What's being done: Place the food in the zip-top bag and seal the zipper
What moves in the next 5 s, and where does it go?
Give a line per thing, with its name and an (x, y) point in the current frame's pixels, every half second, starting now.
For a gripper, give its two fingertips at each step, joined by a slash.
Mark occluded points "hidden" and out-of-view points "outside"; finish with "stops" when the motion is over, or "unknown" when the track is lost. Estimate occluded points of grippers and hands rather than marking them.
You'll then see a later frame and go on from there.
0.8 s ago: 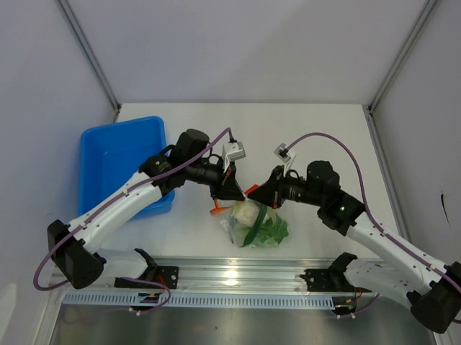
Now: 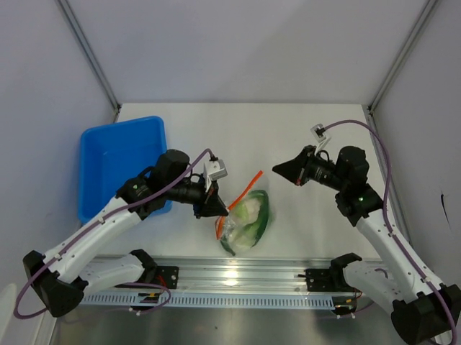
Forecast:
zip-top bag of vegetables with orange zipper: (243, 218) (227, 234) (229, 243) (232, 242) (235, 235) (238, 227) (240, 224) (242, 223) (245, 219) (251, 200) (283, 172)
robot's left gripper: (228, 212)/(228, 212) (223, 220)/(223, 220) (226, 220)/(226, 221) (226, 226)/(226, 226) (225, 225)/(225, 226) (216, 214)/(216, 214) (202, 219)/(202, 220) (192, 219)/(193, 219) (187, 205)/(203, 223) (191, 208)/(201, 228) (196, 212)/(204, 230)
robot's right gripper: (273, 168)/(273, 168) (256, 182)/(260, 175) (240, 207)/(241, 192) (231, 227)/(231, 215) (232, 223)/(232, 223) (240, 210)/(240, 210) (245, 209)/(245, 209) (245, 209)/(245, 209) (247, 209)/(247, 209) (258, 186)/(258, 186) (299, 157)/(299, 157)

